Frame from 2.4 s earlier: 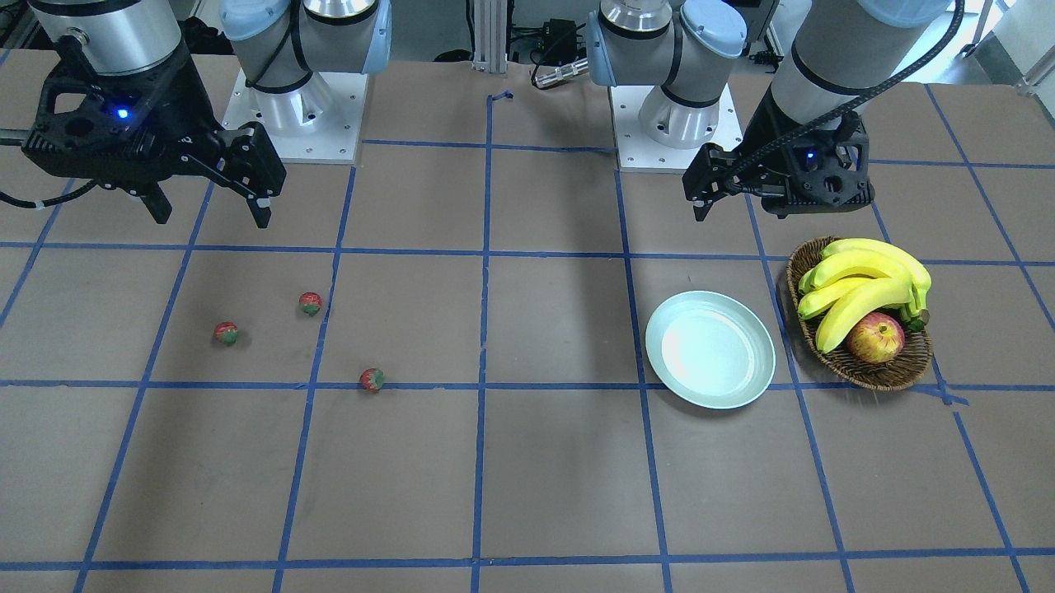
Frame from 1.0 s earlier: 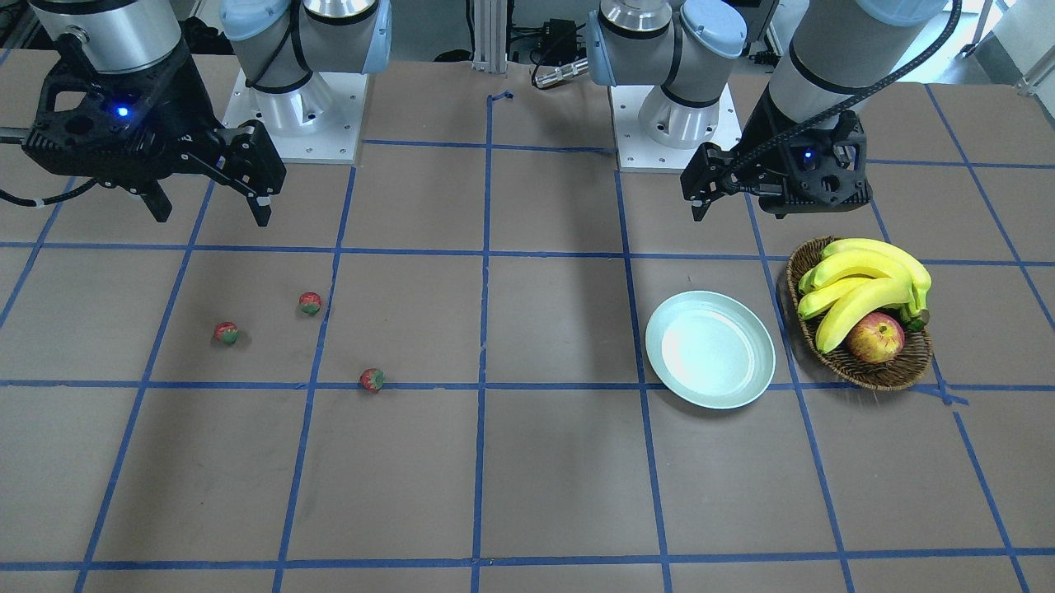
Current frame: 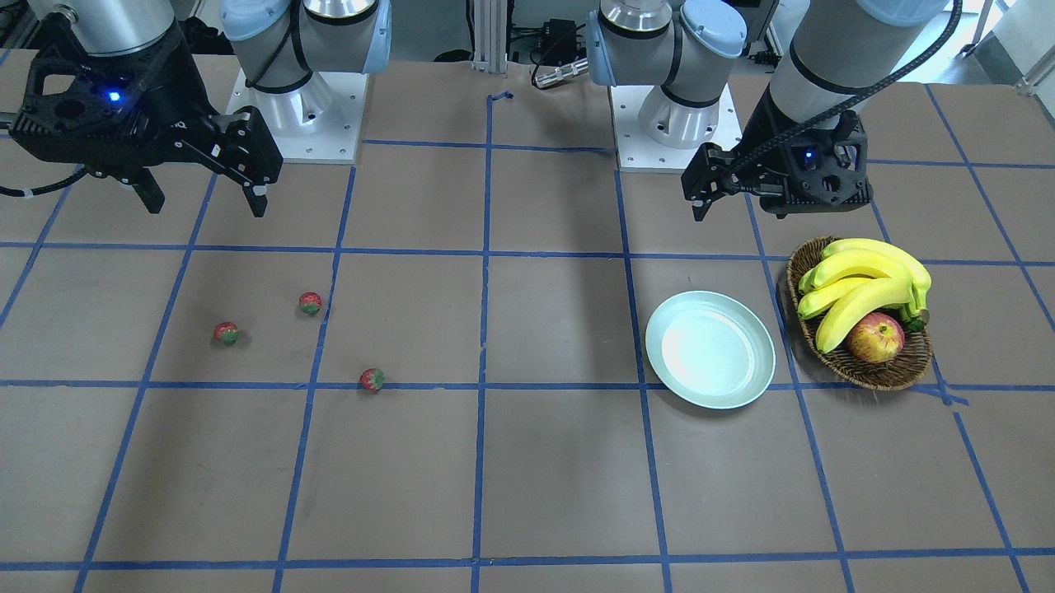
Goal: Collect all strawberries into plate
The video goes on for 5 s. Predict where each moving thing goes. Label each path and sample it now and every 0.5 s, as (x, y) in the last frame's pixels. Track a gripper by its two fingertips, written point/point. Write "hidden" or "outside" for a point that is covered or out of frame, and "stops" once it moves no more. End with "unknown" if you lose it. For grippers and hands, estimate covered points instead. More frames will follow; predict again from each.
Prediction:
red strawberry: (373, 381) (373, 381) (373, 381) (373, 381) (381, 380) (452, 360) (499, 344) (535, 329) (564, 318) stops
robot's right gripper: (261, 214)/(167, 211) (341, 301)/(266, 304) (392, 367)/(333, 367) (393, 379)/(343, 376) (392, 381)/(369, 379) (452, 369)/(431, 368) (550, 325)/(529, 325) (579, 316)/(547, 316) (529, 307)/(472, 308) (388, 307)/(331, 308) (342, 305)/(290, 308)

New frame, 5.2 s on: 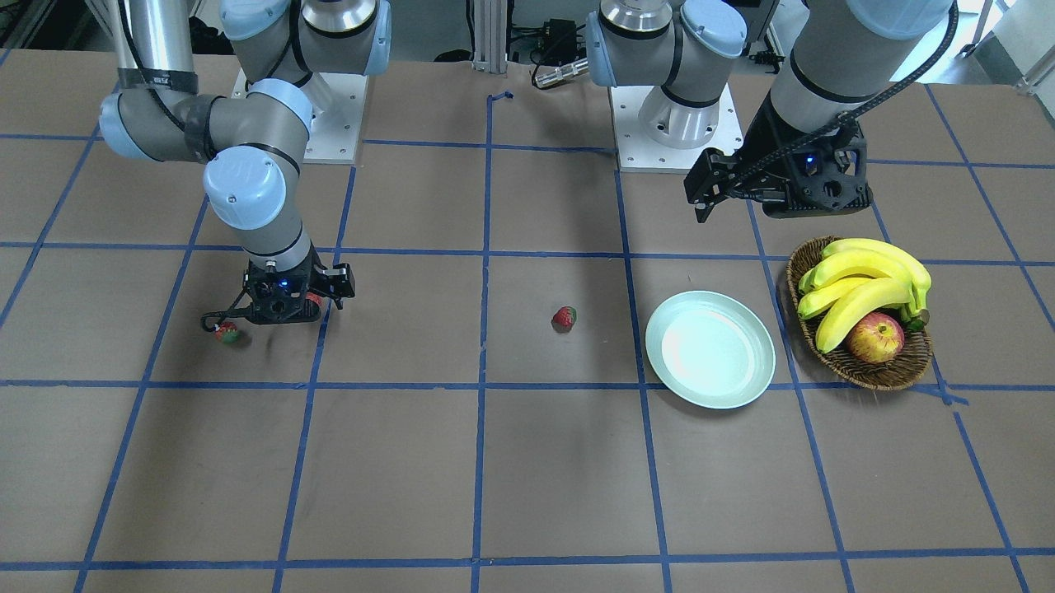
red strawberry: (310, 303) hidden hidden hidden (537, 328) stops
red strawberry: (226, 333) (226, 333) (226, 333) (226, 333) (226, 333) (226, 333) (226, 333) (226, 333) (273, 329) (335, 323) (397, 318)
robot's right gripper: (341, 303)/(290, 307) (329, 300)/(308, 303) (347, 303)/(327, 304) (480, 314)/(461, 314) (547, 320)/(526, 318) (512, 324)/(455, 324) (345, 341)/(282, 340) (251, 330)/(194, 341) (244, 328)/(206, 336) (247, 329)/(226, 332) (398, 318)/(378, 317)

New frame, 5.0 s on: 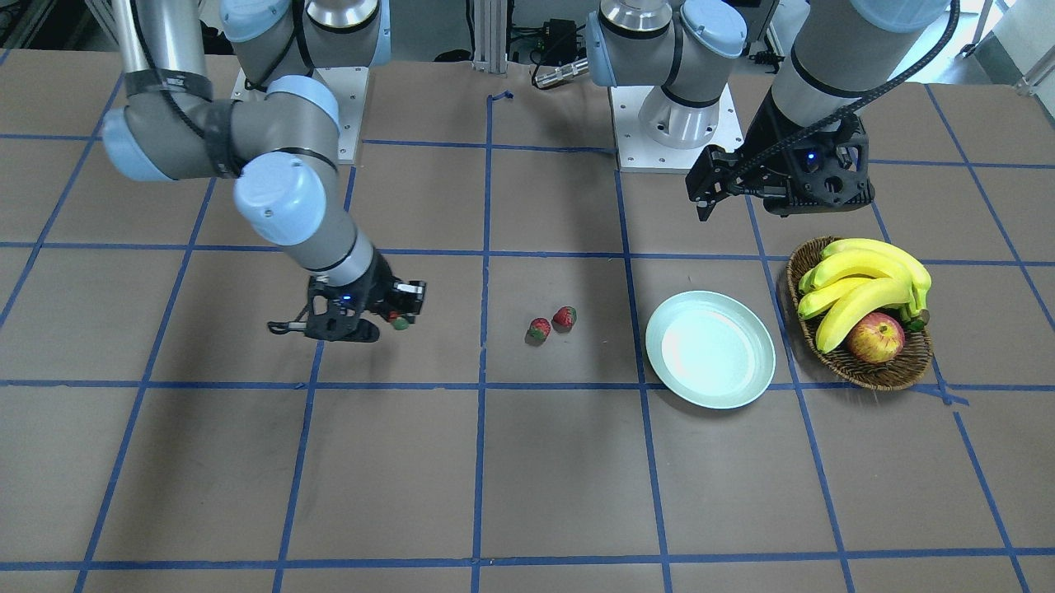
red strawberry: (399, 318) (463, 309) (525, 299) (537, 285) (550, 270) (556, 264) stops
robot's left gripper: (775, 210)/(702, 214) (773, 210)/(701, 214) (777, 213)/(703, 217) (775, 216)/(702, 220) (768, 220)/(697, 224) (740, 244)/(673, 247) (669, 280)/(605, 274) (609, 311)/(552, 293) (581, 325)/(529, 302) (574, 326)/(530, 306) (565, 324)/(535, 310)
robot's right gripper: (404, 317)/(384, 317) (525, 308)/(506, 306) (539, 293)/(510, 291) (497, 302)/(441, 300) (408, 286)/(338, 284) (352, 205)/(263, 203) (320, 200)/(225, 202) (288, 206)/(191, 206) (293, 207)/(199, 208) (298, 224)/(210, 223) (293, 211)/(204, 209)

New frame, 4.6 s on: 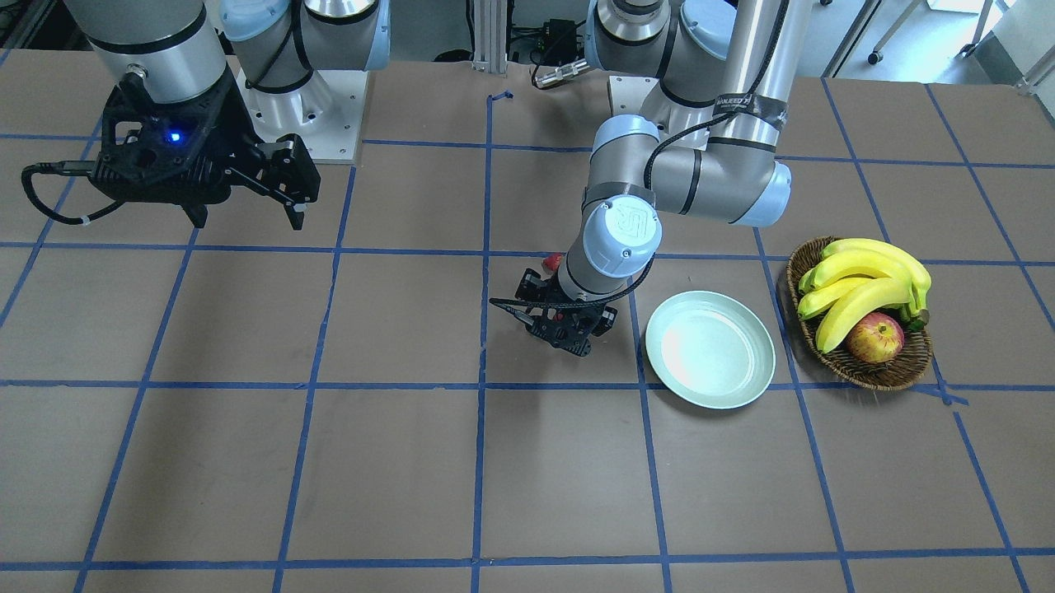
red strawberry: hidden hidden hidden hidden hidden hidden hidden (730, 336) (723, 339) (714, 342) (707, 344)
robot's left gripper: (573, 326)/(530, 306) (565, 324)/(534, 310) (562, 324)/(534, 311) (559, 328)/(529, 313) (551, 332)/(534, 323) (569, 342)/(550, 334) (667, 357)/(646, 348) (730, 337)/(712, 330) (755, 336)/(716, 321) (721, 334)/(666, 319) (618, 313)/(563, 307)

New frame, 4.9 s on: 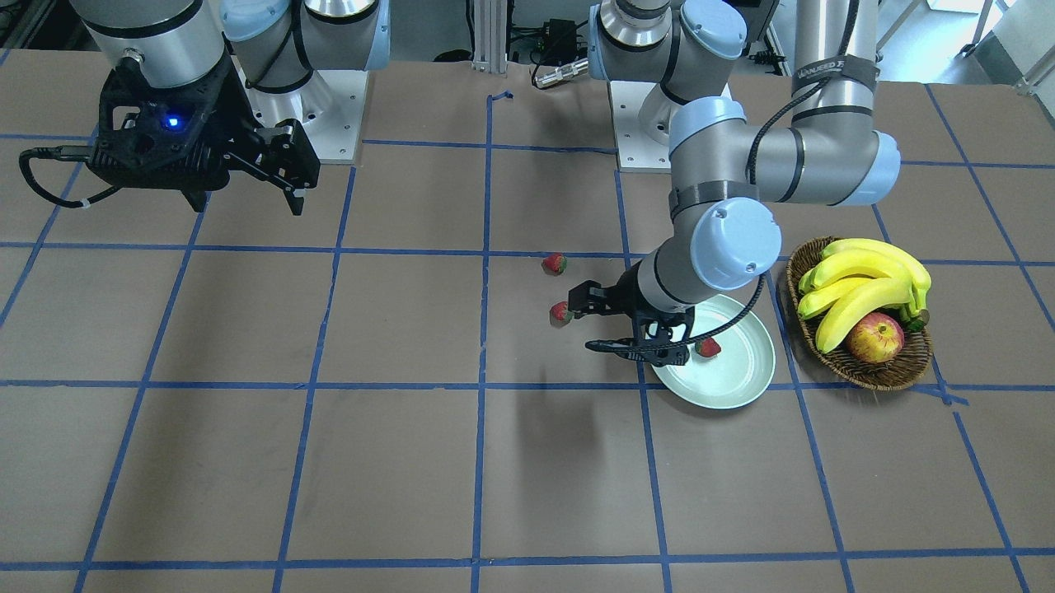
robot's left gripper: (638, 318)/(582, 311) (588, 307)/(536, 302) (577, 300)/(537, 297) (570, 300)/(541, 297) (556, 303)/(556, 303) (564, 303)/(557, 303) (583, 306)/(536, 314) (582, 316)/(533, 326) (570, 316)/(539, 323) (562, 317)/(546, 320) (599, 333)/(581, 335)

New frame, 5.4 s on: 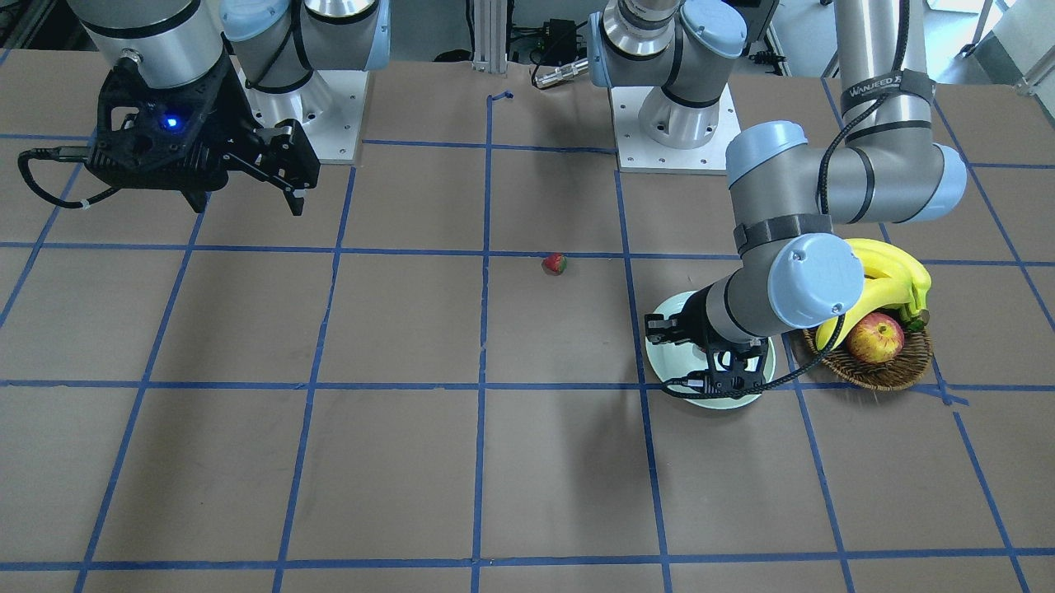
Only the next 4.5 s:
red strawberry: (556, 264) (556, 264) (556, 264) (556, 264) hidden hidden (549, 271) (547, 287) (565, 306) (590, 321)
robot's left gripper: (675, 334)/(656, 334) (700, 331)/(682, 331) (710, 333)/(671, 333) (637, 300)/(582, 302) (578, 258)/(526, 258) (572, 253)/(522, 251) (557, 251)/(531, 249) (546, 265)/(545, 265) (556, 284)/(555, 284) (634, 322)/(634, 322)

